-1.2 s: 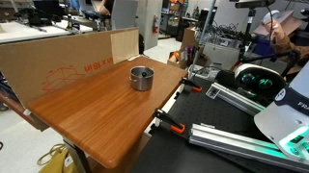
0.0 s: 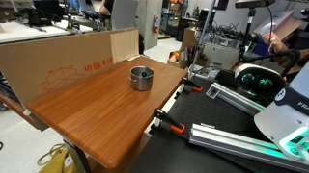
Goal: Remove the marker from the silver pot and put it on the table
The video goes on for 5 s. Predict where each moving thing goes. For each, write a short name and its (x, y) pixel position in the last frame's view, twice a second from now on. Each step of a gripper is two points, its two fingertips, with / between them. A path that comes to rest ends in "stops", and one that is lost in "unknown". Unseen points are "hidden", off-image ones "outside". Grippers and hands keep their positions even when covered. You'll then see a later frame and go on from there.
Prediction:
gripper: (222, 10)/outside (204, 20)/(195, 8) (187, 31)/(170, 19) (171, 47)/(150, 38) (159, 58)/(136, 52) (155, 67)/(132, 63) (152, 71)/(128, 68) (153, 75)/(130, 75) (150, 78)/(139, 78) (146, 78)/(141, 78) (144, 75)/(139, 76)

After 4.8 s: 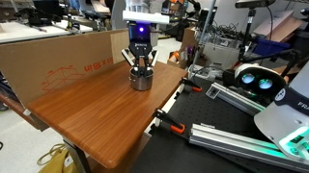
black and white marker: (139, 77) (137, 69) (135, 62) (129, 64) (123, 67) (114, 71) (106, 78) (101, 86) (103, 88) (113, 85) (120, 83)
gripper: (145, 77)/(141, 78) (144, 71)/(139, 71) (144, 60)/(139, 60) (136, 55)/(131, 54) (132, 65)/(127, 65) (121, 75)/(116, 76) (115, 82)/(109, 84) (109, 91)/(104, 93) (111, 89)/(101, 95) (115, 82)/(93, 95) (107, 77)/(82, 91)

